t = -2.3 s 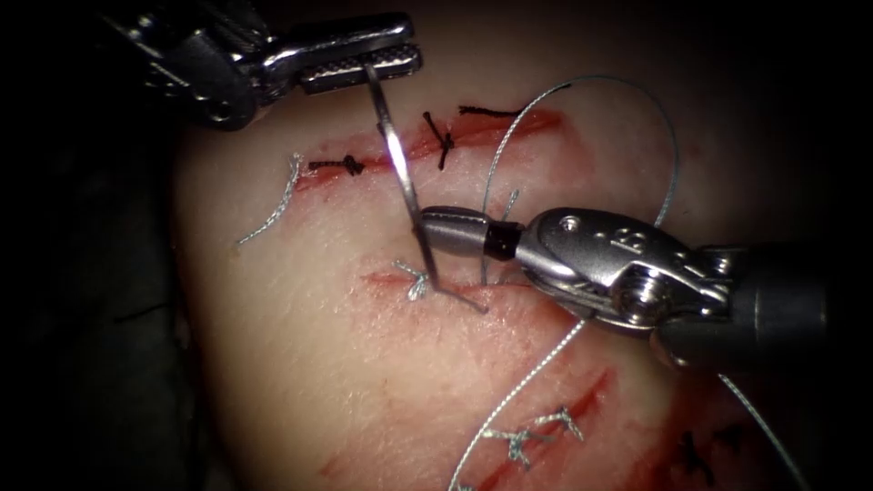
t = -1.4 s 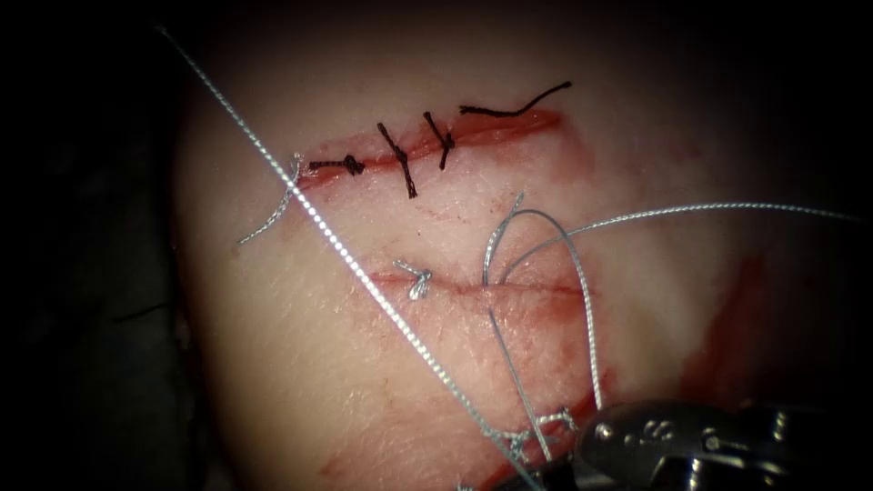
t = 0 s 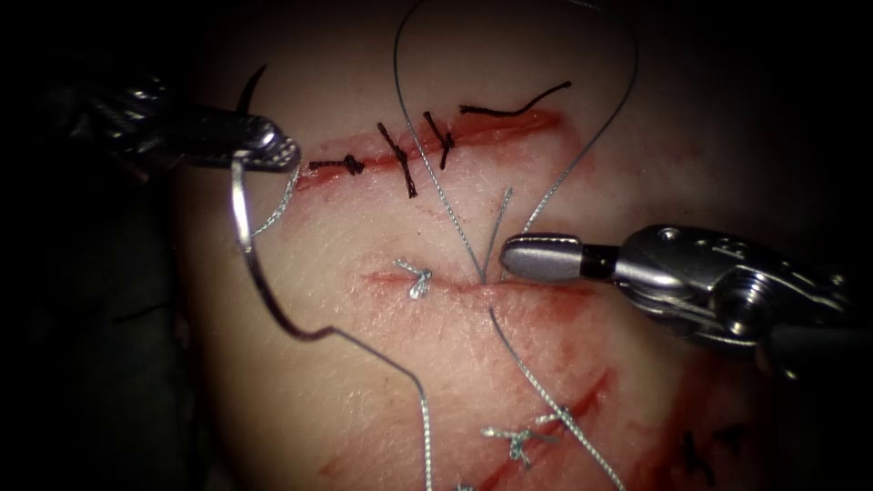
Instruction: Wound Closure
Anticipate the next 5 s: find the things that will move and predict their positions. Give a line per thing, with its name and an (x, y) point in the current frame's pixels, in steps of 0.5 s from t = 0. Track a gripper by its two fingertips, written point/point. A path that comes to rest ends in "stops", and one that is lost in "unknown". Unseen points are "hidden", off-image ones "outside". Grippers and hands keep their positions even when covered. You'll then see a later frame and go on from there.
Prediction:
curved suture needle: (247, 230) (165, 136) (213, 155) (222, 158) (213, 155) (219, 162) (235, 178) (249, 189) (250, 191) stops
light blue suture thread: (507, 252) (492, 252) (496, 252) (503, 254) (512, 258) (530, 282) (534, 304) (525, 317) stops
left gripper: (282, 138)/(297, 157) (172, 48)/(184, 64) (234, 63)/(249, 76) (244, 69)/(259, 83) (237, 66)/(251, 80) (244, 77)/(257, 91) (260, 99)/(274, 114) (273, 114)/(288, 128) (276, 117)/(291, 130) (276, 121)/(291, 134) (278, 124)/(292, 138)
right gripper: (501, 258)/(505, 244) (429, 374)/(443, 339) (485, 375)/(516, 320) (515, 347)/(543, 322) (566, 344)/(578, 331) (738, 294)/(742, 287) (833, 268)/(838, 249) (751, 288)/(761, 236) (574, 365)/(583, 288) (598, 366)/(600, 315) (745, 302)/(747, 275)

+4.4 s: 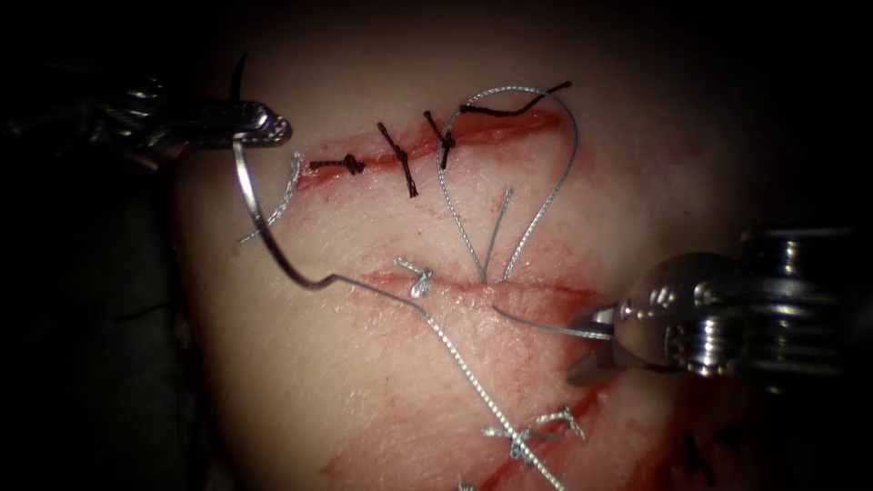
curved suture needle: (250, 194) (251, 197) (252, 200) (255, 205) (257, 208) (258, 211) (259, 214) (260, 215) stops
left gripper: (276, 120)/(291, 134) (278, 123)/(292, 137) (280, 127)/(293, 140) (284, 132)/(298, 145) (287, 136)/(301, 149) (289, 139)/(302, 152) (290, 143)/(304, 155) (293, 146)/(305, 159) stops
right gripper: (569, 379)/(570, 323) (715, 315)/(717, 283) (862, 251)/(865, 243) (671, 145)/(693, 91) (539, 102)/(567, 31) (495, 152)/(512, 108) (451, 201)/(457, 185) (454, 216)/(459, 205) (512, 155)/(516, 147) (456, 191)/(461, 182) (448, 167)/(453, 155)

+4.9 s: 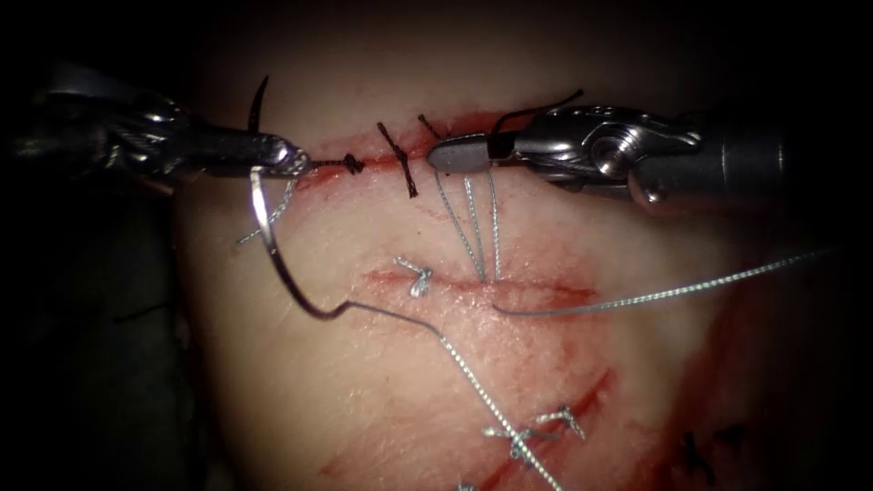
curved suture needle: (263, 221) (263, 222) (263, 222) (264, 222) (266, 223) (267, 224) (267, 226) (270, 229) (270, 230) (281, 247) (210, 267)
light blue suture thread: (525, 312) (525, 312) (525, 312) (524, 311) (524, 304) (528, 293) (536, 288) (542, 280) (542, 280) (536, 305) (522, 313)
left gripper: (296, 151)/(308, 165) (296, 153)/(309, 166) (296, 154)/(310, 166) (297, 154)/(310, 167) (298, 155)/(311, 168) (300, 157)/(312, 169) (300, 158)/(312, 170) (303, 162)/(315, 173) (303, 163)/(315, 174) (317, 206)/(325, 215) (231, 286)/(232, 299)
right gripper: (427, 158)/(432, 150) (530, 203)/(536, 176) (566, 276)/(557, 225) (525, 333)/(505, 285) (561, 290)/(556, 277) (633, 240)/(626, 226) (711, 195)/(704, 181) (824, 86)/(820, 79) (825, 83)/(821, 76) (790, 175)/(786, 119) (705, 181)/(693, 101)

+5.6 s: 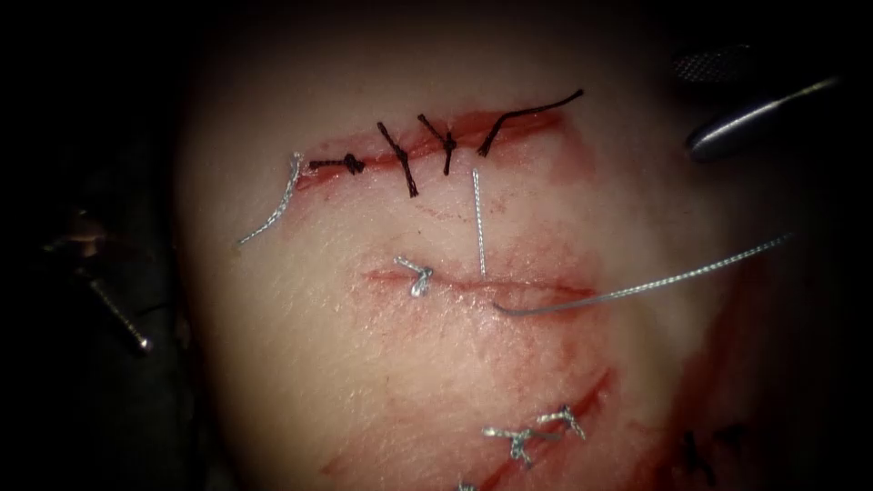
light blue suture thread: (587, 295) (587, 300) (587, 300) (587, 300) (591, 299) (593, 291) (539, 205) (509, 195) (527, 209) (537, 211) (547, 204)
left gripper: (147, 348)/(136, 273) (304, 221)/(277, 113) (753, 255)/(704, 157) (827, 218)/(776, 186) (863, 235)/(810, 232) (843, 223)/(824, 224) (645, 130)/(639, 135) (352, 133)/(351, 140) (389, 122)/(388, 130) (414, 92)/(413, 99) (426, 121)/(425, 128)
right gripper: (687, 150)/(672, 68) (689, 154)/(675, 68) outside outside outside outside outside outside (465, 151)/(465, 138) (419, 224)/(419, 212) (383, 245)/(385, 231)

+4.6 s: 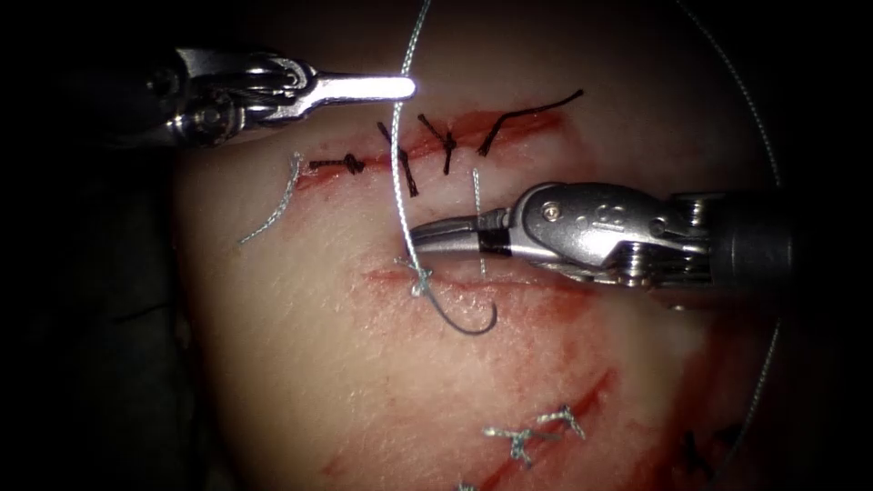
light blue suture thread: (539, 211) (549, 202) (559, 199) (560, 205) (565, 204) (575, 199) (561, 199) (558, 211) (558, 213) (559, 207) (566, 202)
left gripper: (415, 86)/(413, 93) (428, 130)/(428, 137) (421, 173)/(421, 181) (416, 216)/(416, 224) (431, 224)/(431, 232) (479, 201)/(478, 208) (453, 213)/(453, 220) (437, 247)/(437, 254) (432, 262)/(432, 268) (434, 254)/(434, 261) (445, 247)/(446, 255)
right gripper: (408, 243)/(408, 230) (377, 246)/(380, 231) (384, 215)/(390, 201) (423, 197)/(430, 184) (436, 211)/(443, 198) (411, 266)/(411, 252) (405, 295)/(405, 283) (410, 276)/(413, 262) (420, 250)/(429, 239) (438, 233)/(450, 221) (454, 228)/(471, 218)

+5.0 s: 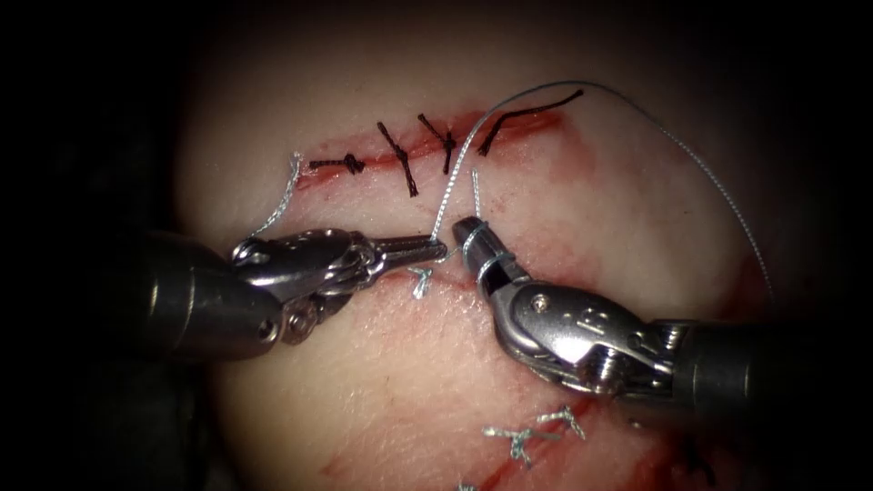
light blue suture thread: (566, 202) (589, 190) (585, 203) (588, 203) (590, 203) (593, 204) (591, 208) (587, 203) (593, 210) (584, 216) (581, 215)
left gripper: (445, 247)/(446, 255) (473, 263)/(473, 273) (471, 254)/(472, 265) (476, 259)/(476, 269) (484, 255)/(484, 265) (490, 258)/(490, 268) (484, 264)/(484, 272) (483, 271)/(483, 279) (485, 284)/(485, 292) (483, 279)/(483, 287) (468, 245)/(468, 254)
right gripper: (454, 228)/(471, 218) (457, 224)/(473, 214) (473, 230)/(488, 220) (477, 224)/(491, 214) (471, 220)/(485, 212) (470, 222)/(486, 214) (459, 222)/(511, 203) (449, 226)/(511, 202) (450, 239)/(505, 218) (458, 243)/(476, 233) (473, 250)/(484, 243)

